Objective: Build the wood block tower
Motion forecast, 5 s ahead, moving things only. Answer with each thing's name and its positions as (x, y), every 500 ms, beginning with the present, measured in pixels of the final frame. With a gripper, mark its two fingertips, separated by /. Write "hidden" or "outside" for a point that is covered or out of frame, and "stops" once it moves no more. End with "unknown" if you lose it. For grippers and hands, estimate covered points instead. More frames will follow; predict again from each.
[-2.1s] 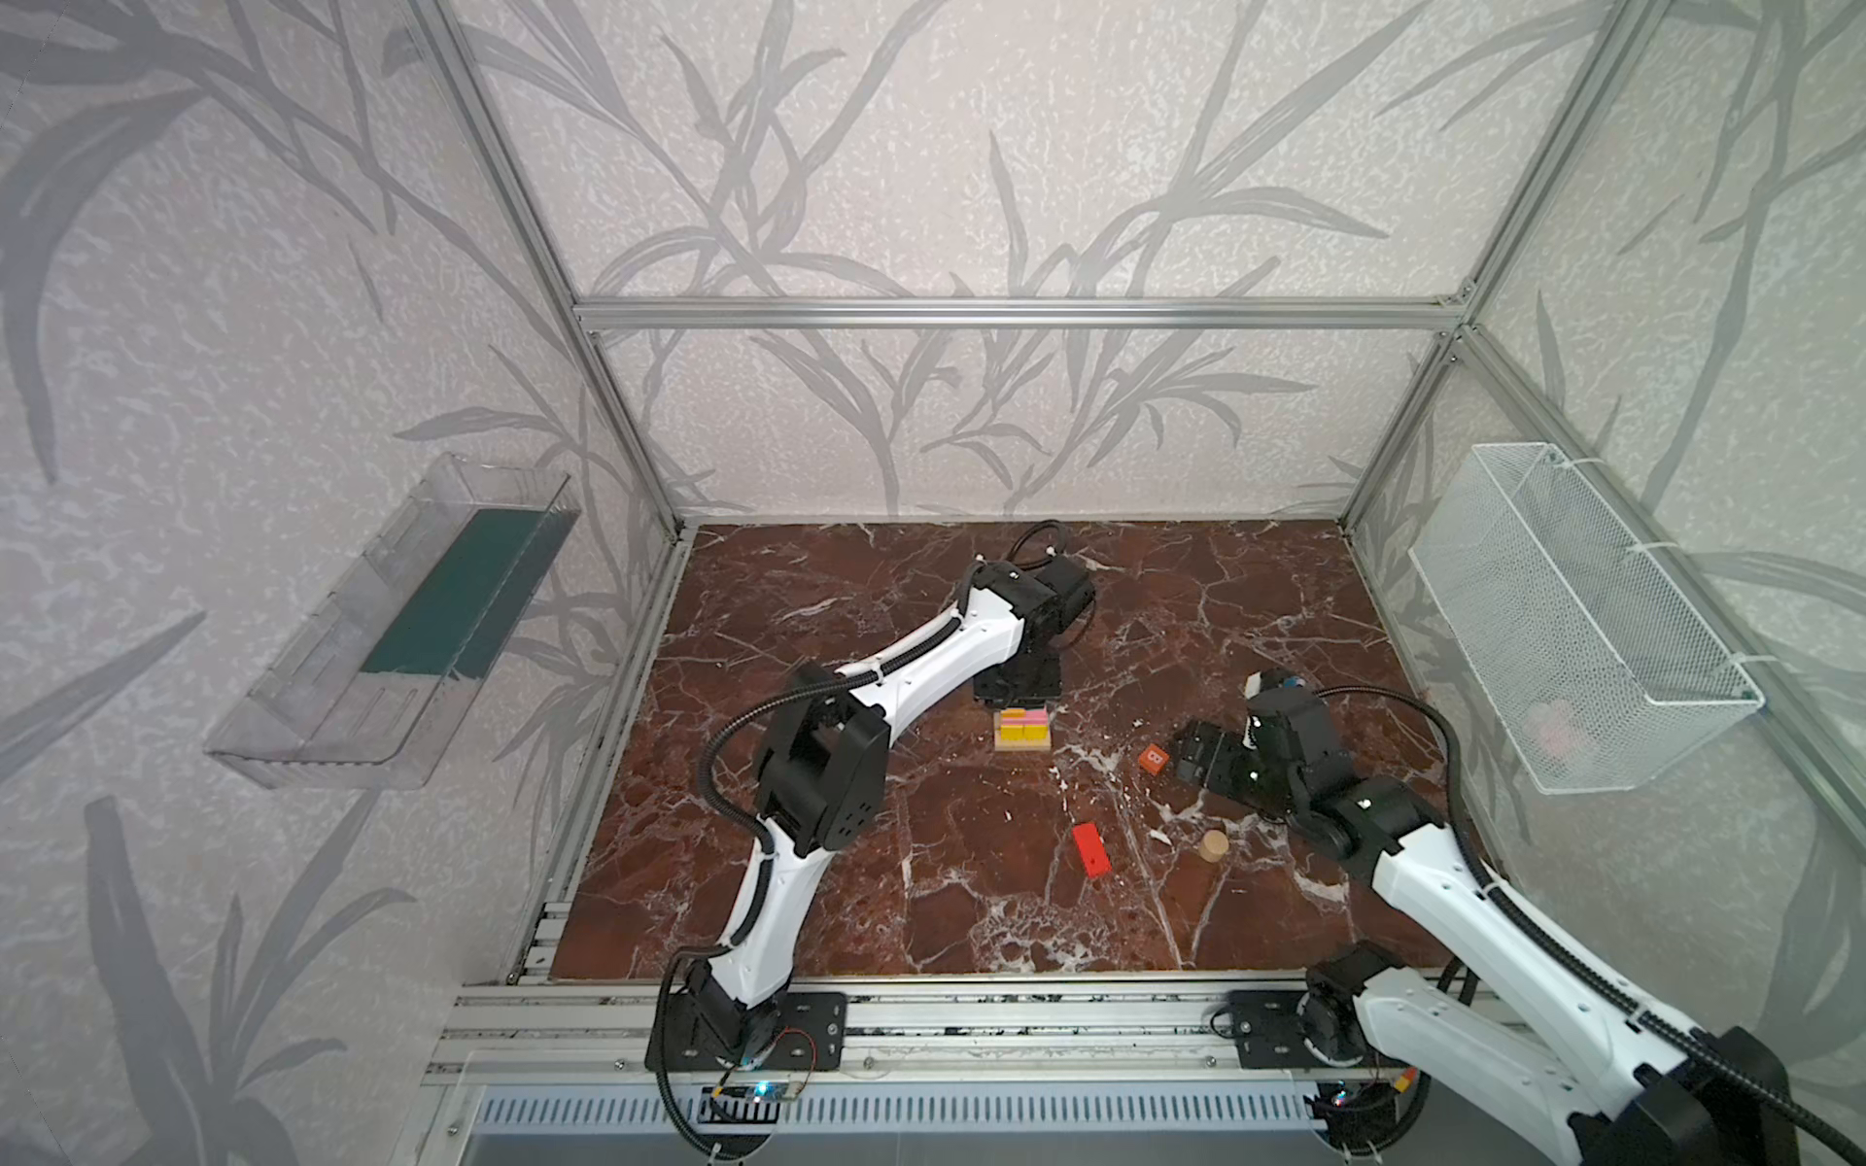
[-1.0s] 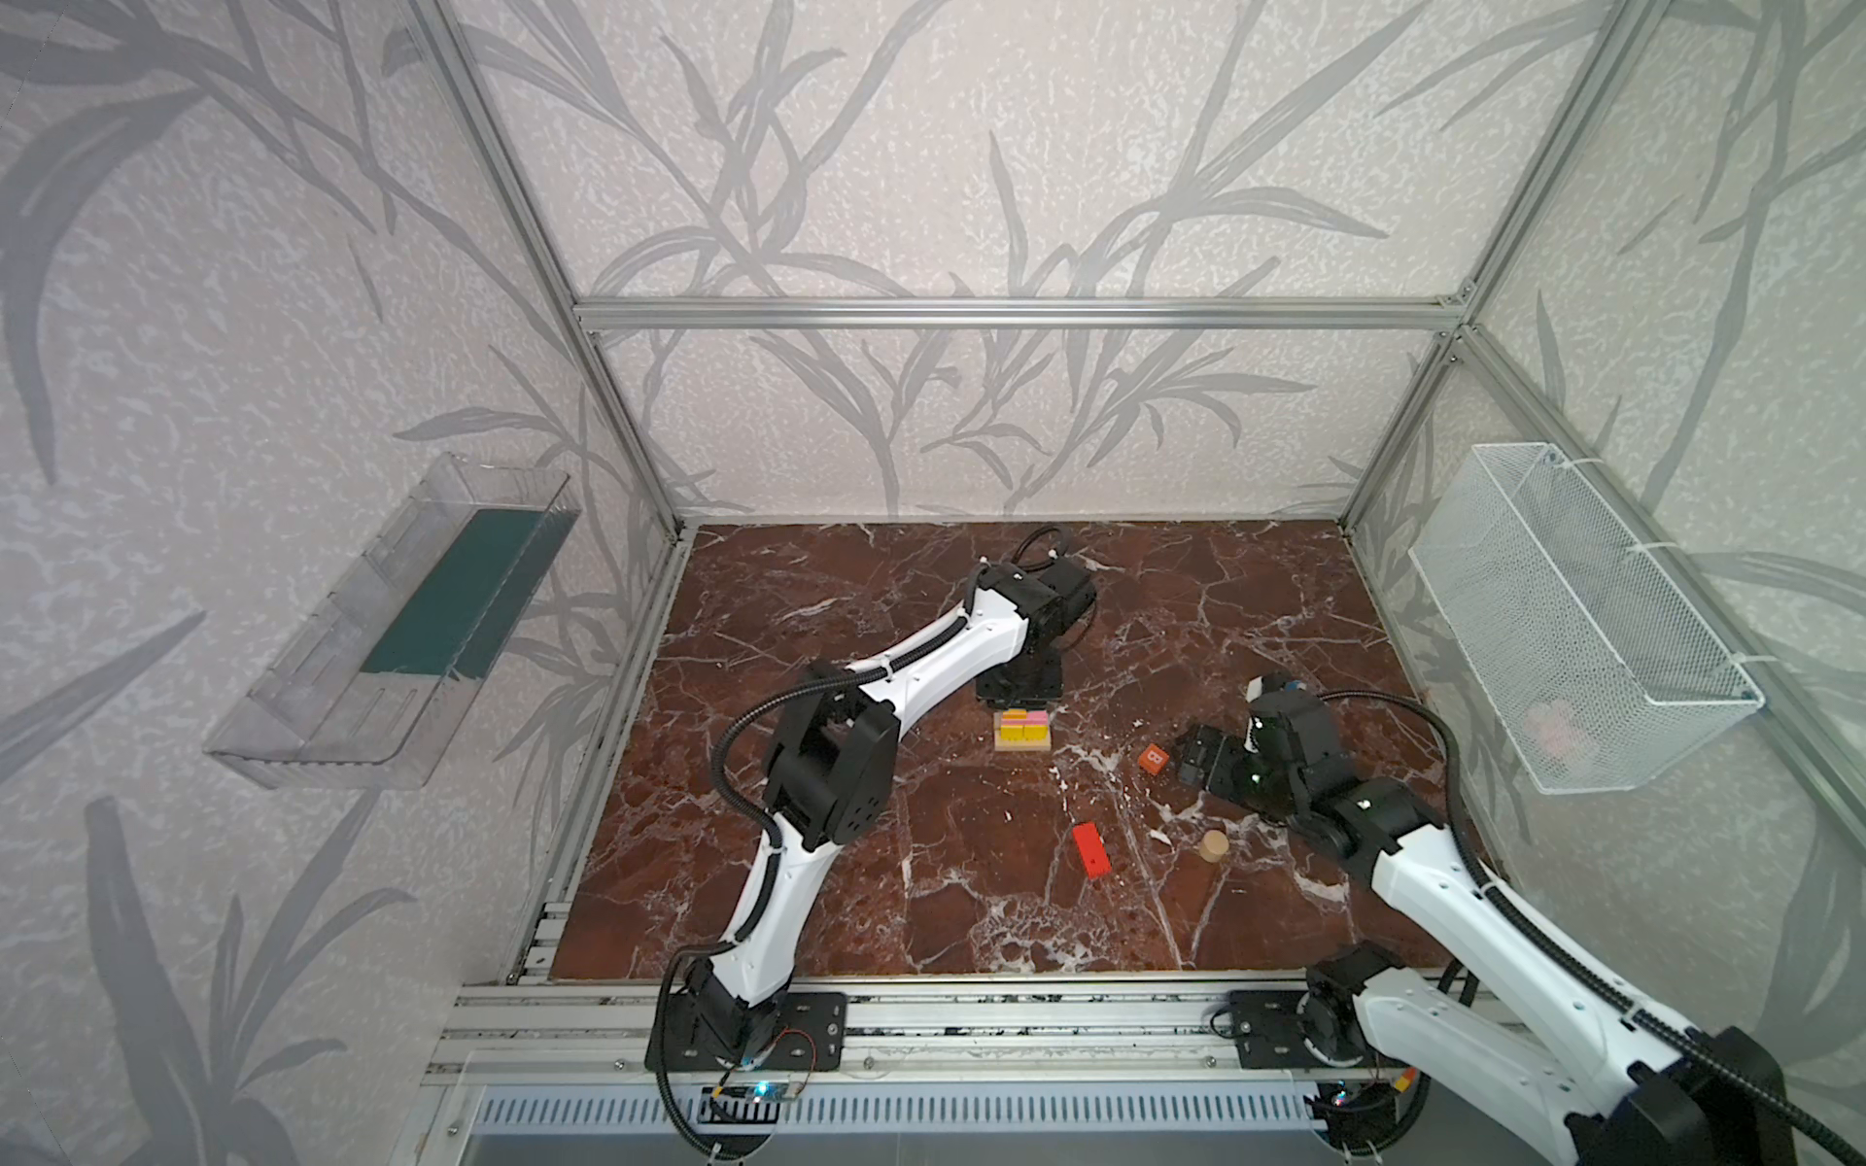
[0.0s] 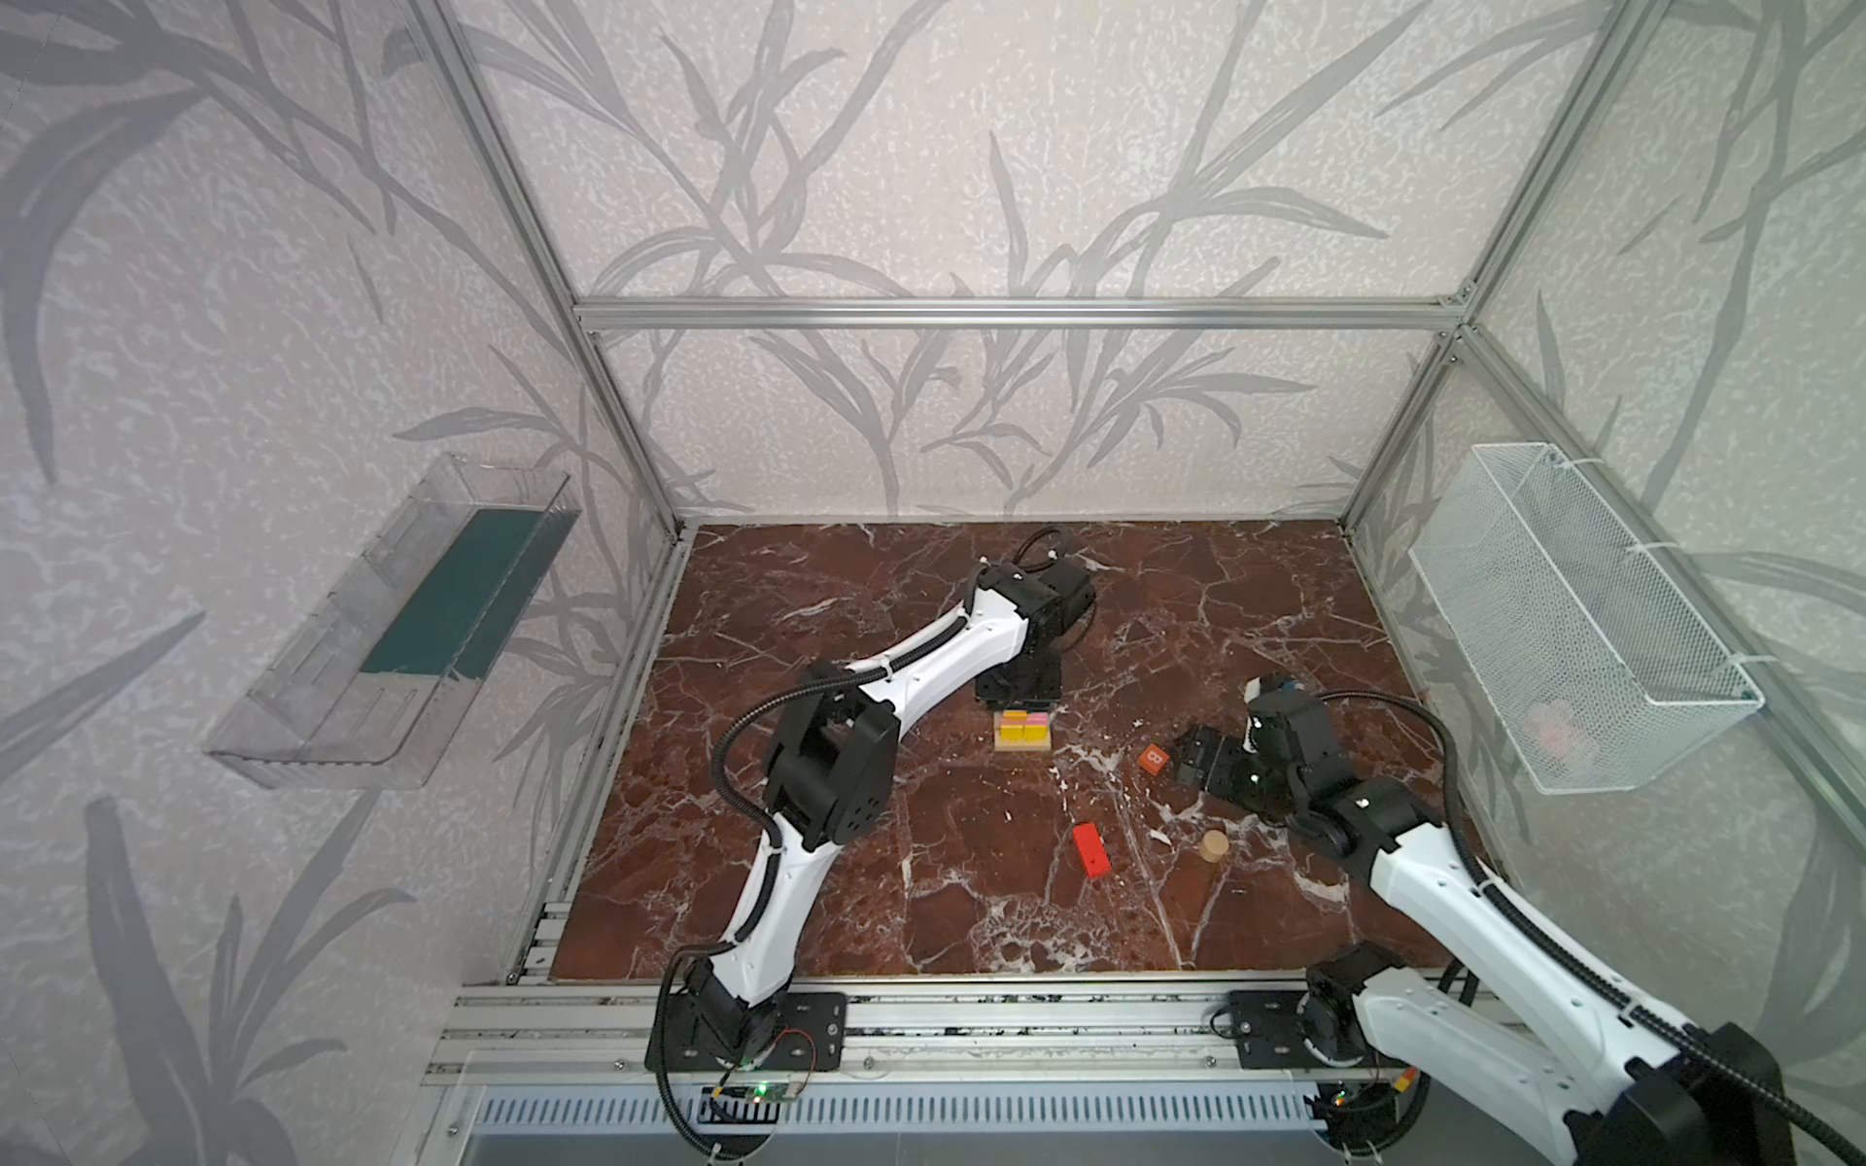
robot's left gripper: (1006, 709)/(1029, 710) (1005, 709)/(1029, 709) (1004, 708)/(1027, 709) (1004, 706)/(1029, 706) (999, 706)/(1031, 707) (981, 653)/(1019, 652) (900, 657)/(938, 650) (886, 659)/(923, 653) stops
robot's right gripper: (1174, 747)/(1237, 773) (1174, 747)/(1237, 773) (1174, 747)/(1237, 773) (1174, 747)/(1237, 773) (1170, 748)/(1232, 774) (1163, 758)/(1217, 782) (1143, 742)/(1191, 763) (1138, 744)/(1184, 764) (1138, 750)/(1179, 768) (1135, 750)/(1166, 763) (1135, 751)/(1164, 762)

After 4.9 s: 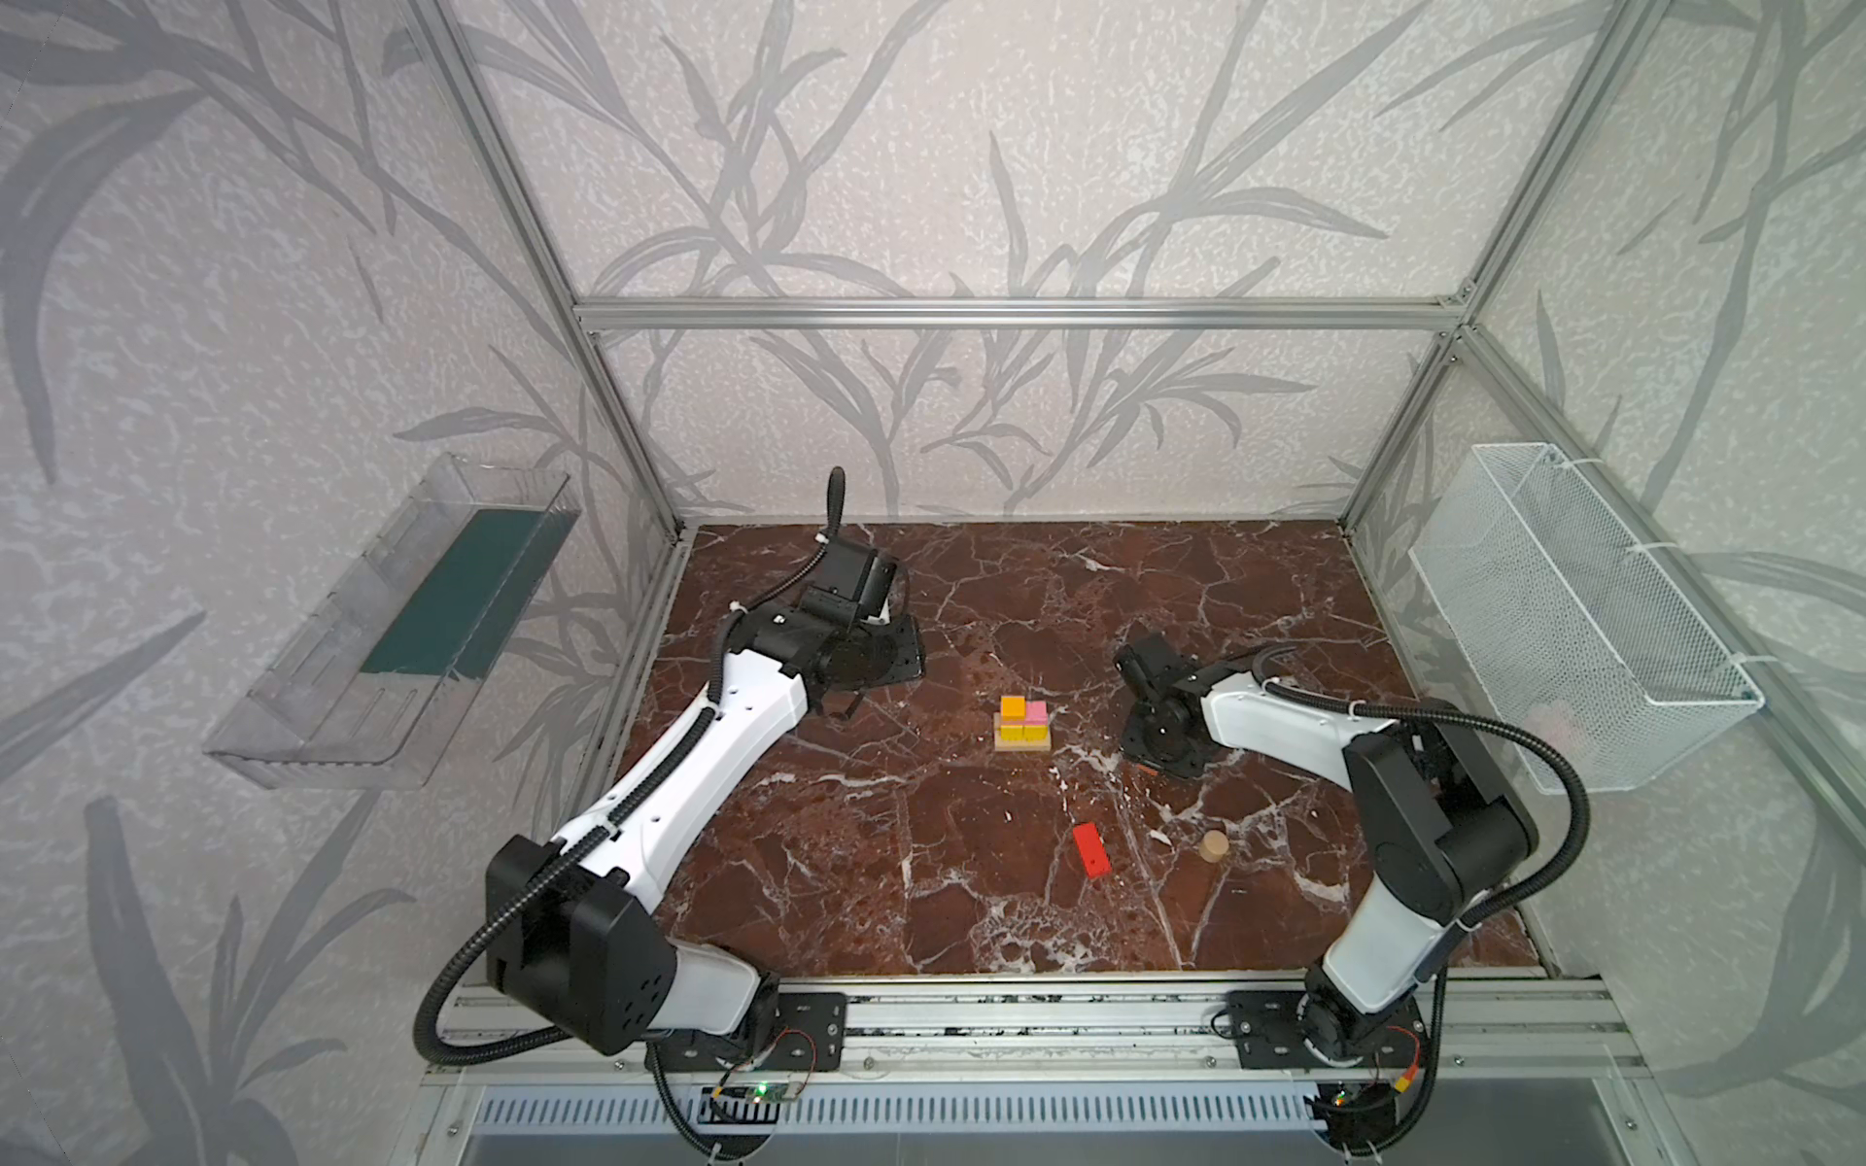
robot's left gripper: (886, 659)/(922, 652) (888, 663)/(924, 656) (888, 663)/(924, 656) (893, 673)/(927, 666) (906, 679)/(938, 673) stops
robot's right gripper: (1138, 753)/(1163, 763) (1132, 753)/(1164, 764) (1140, 759)/(1161, 766) (1105, 721)/(1127, 726) (1058, 705)/(1079, 707) (1037, 706)/(1058, 708) stops

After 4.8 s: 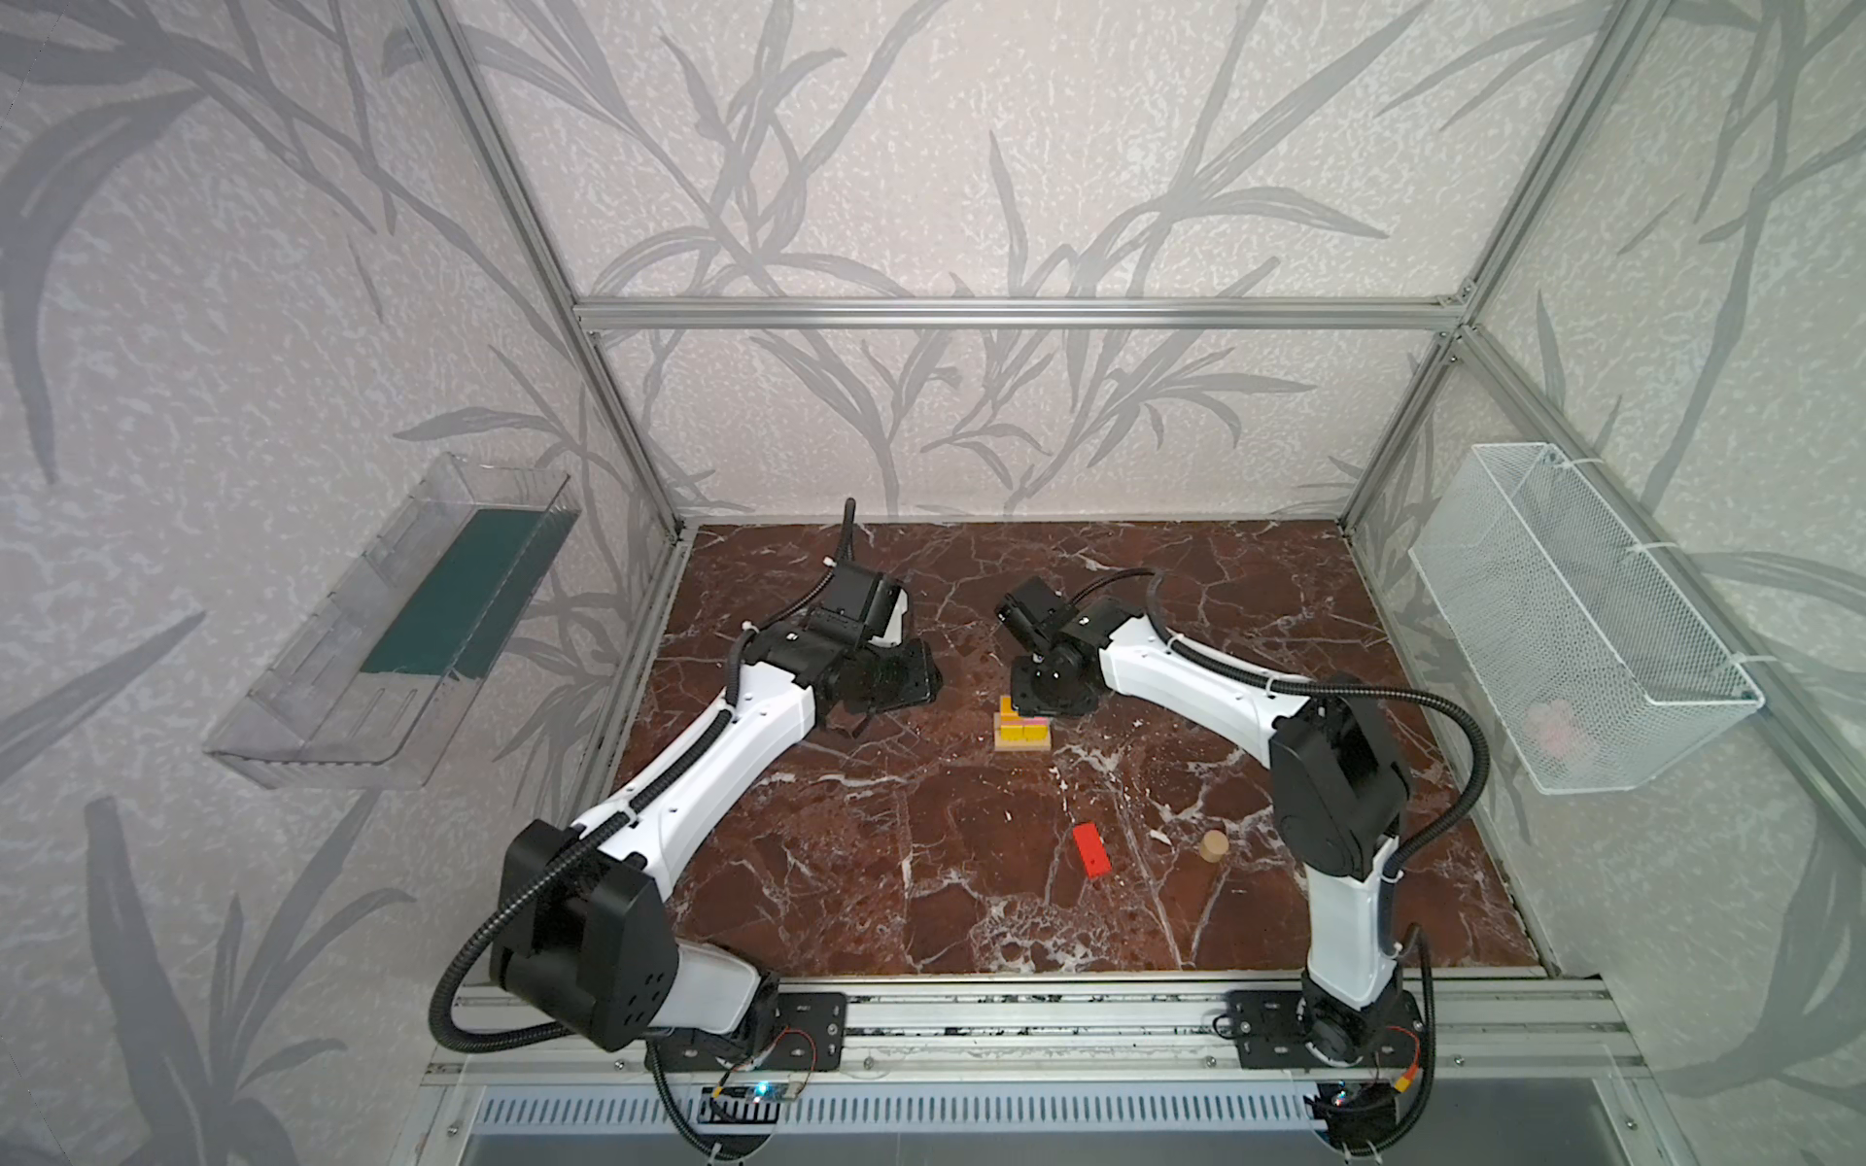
robot's left gripper: (912, 687)/(941, 681) (912, 687)/(941, 681) (915, 691)/(943, 684) (922, 698)/(949, 692) (950, 718)/(978, 713) (974, 717)/(1001, 713) (985, 714)/(1010, 710) stops

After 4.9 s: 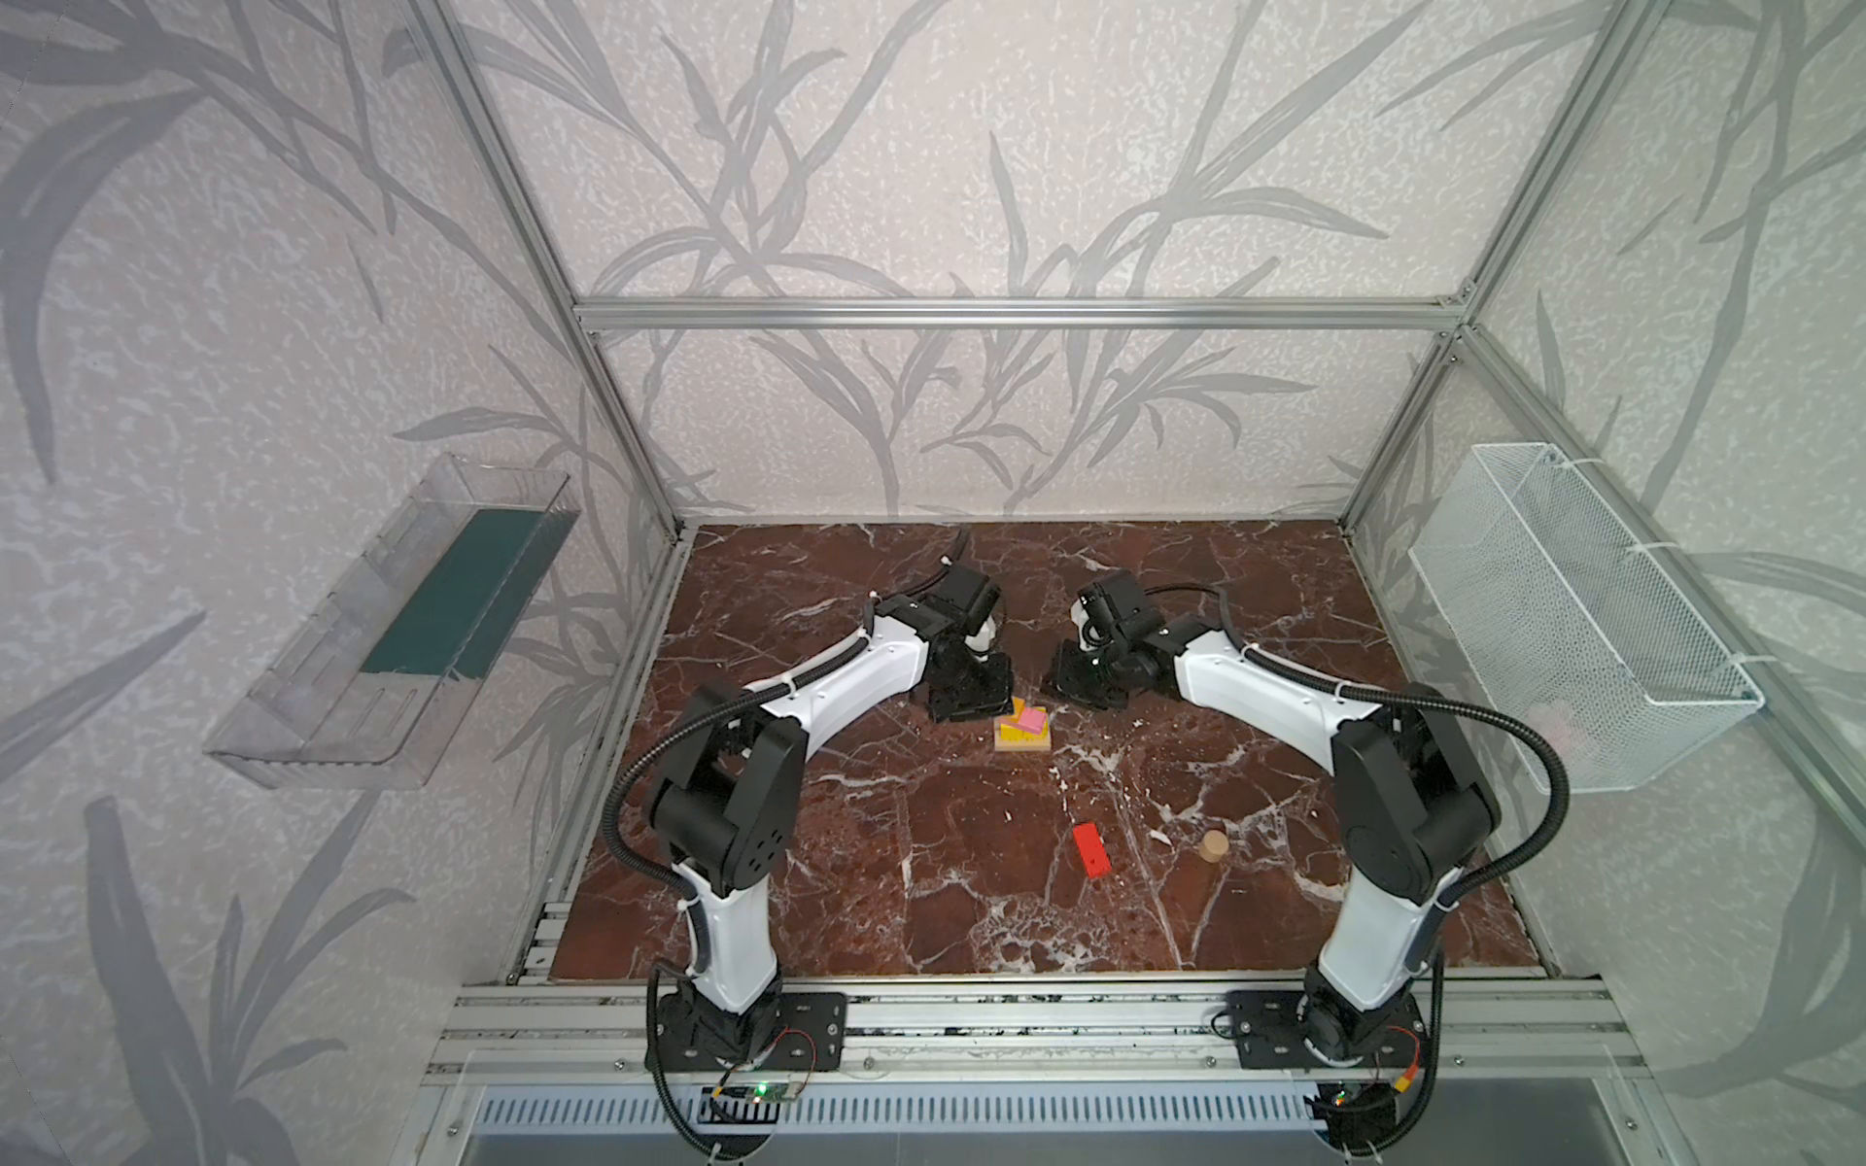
robot's left gripper: (994, 715)/(1014, 711) (971, 683)/(994, 680) (963, 682)/(964, 682) (971, 693)/(972, 693) (981, 691)/(982, 691) stops
robot's right gripper: (1041, 687)/(1057, 693) (1068, 721)/(1069, 722) (1044, 735)/(1045, 735) (1034, 745)/(1035, 745) (1030, 743)/(1031, 744) (1030, 742)/(1032, 742) (1035, 737)/(1036, 737) (1037, 733)/(1038, 734) (1038, 730)/(1040, 731) (1038, 736)/(1040, 736) (1063, 711)/(1064, 712)

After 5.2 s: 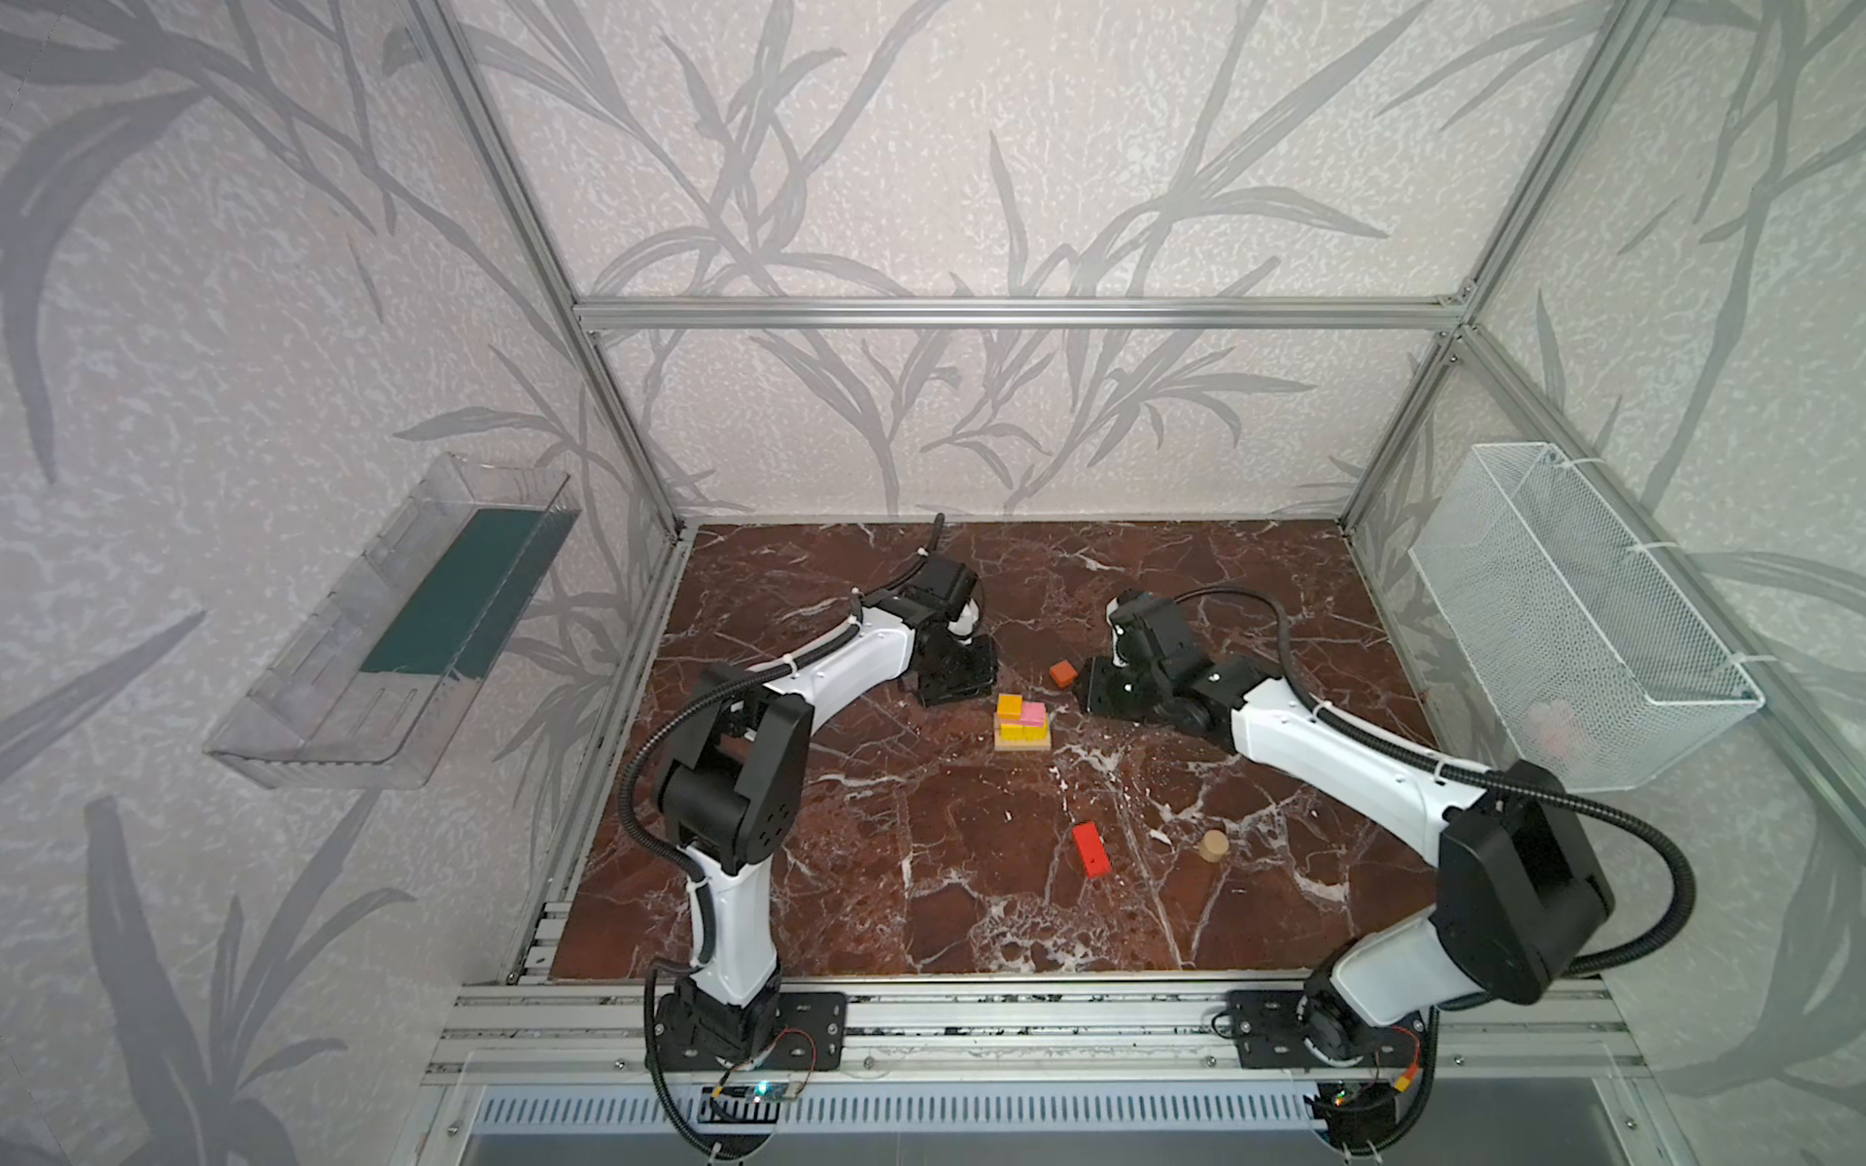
robot's right gripper: (1074, 686)/(1098, 690) (1051, 665)/(1088, 657) (1041, 673)/(1078, 660) (1045, 681)/(1078, 669) (1055, 678)/(1079, 670) (1057, 681)/(1074, 675) (1061, 673)/(1079, 669) (1057, 672)/(1077, 668) (1047, 718)/(1067, 715) stops

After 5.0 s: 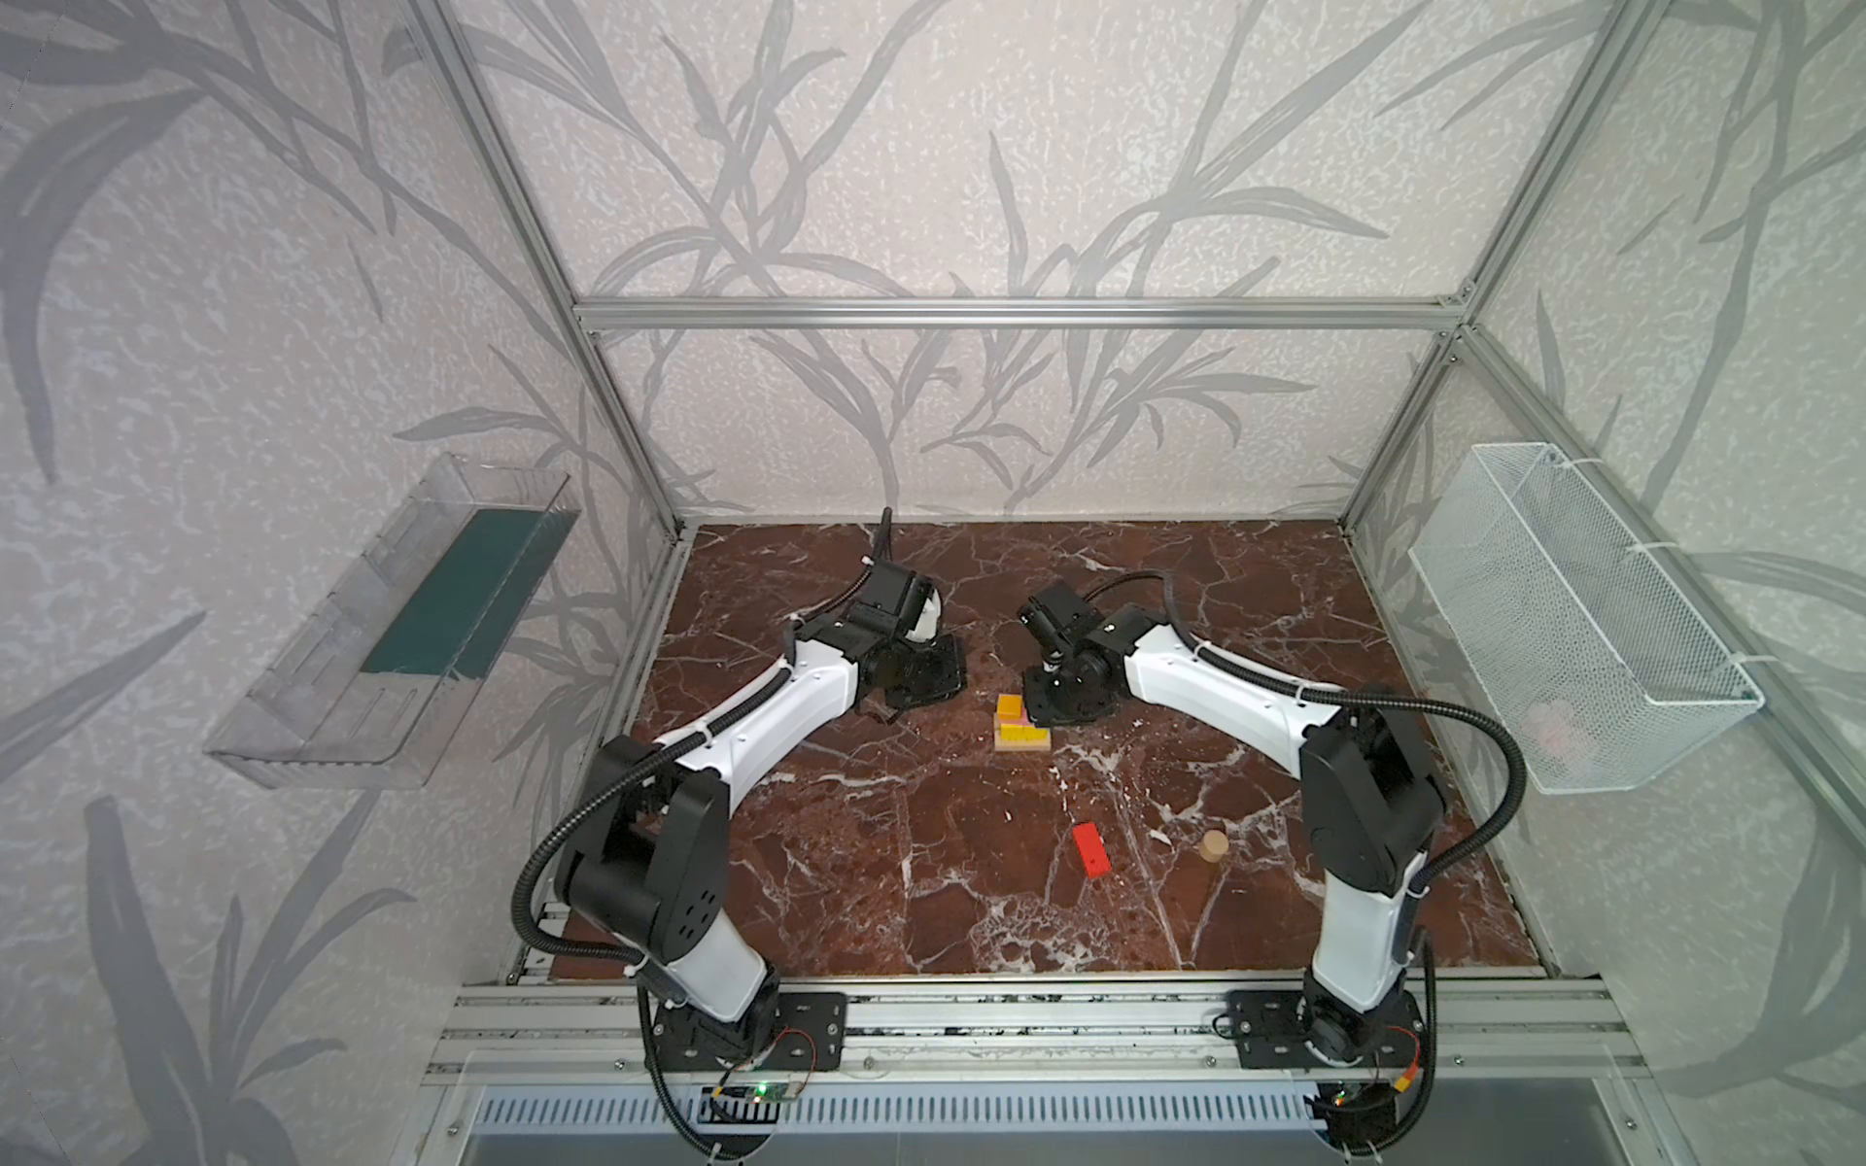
robot's left gripper: (965, 684)/(966, 683) (966, 683)/(967, 683) (966, 683)/(967, 683) (966, 683)/(967, 683) (966, 683)/(967, 683) (967, 690)/(968, 690) (971, 698)/(972, 698) (979, 698)/(980, 698) (995, 706)/(996, 706) stops

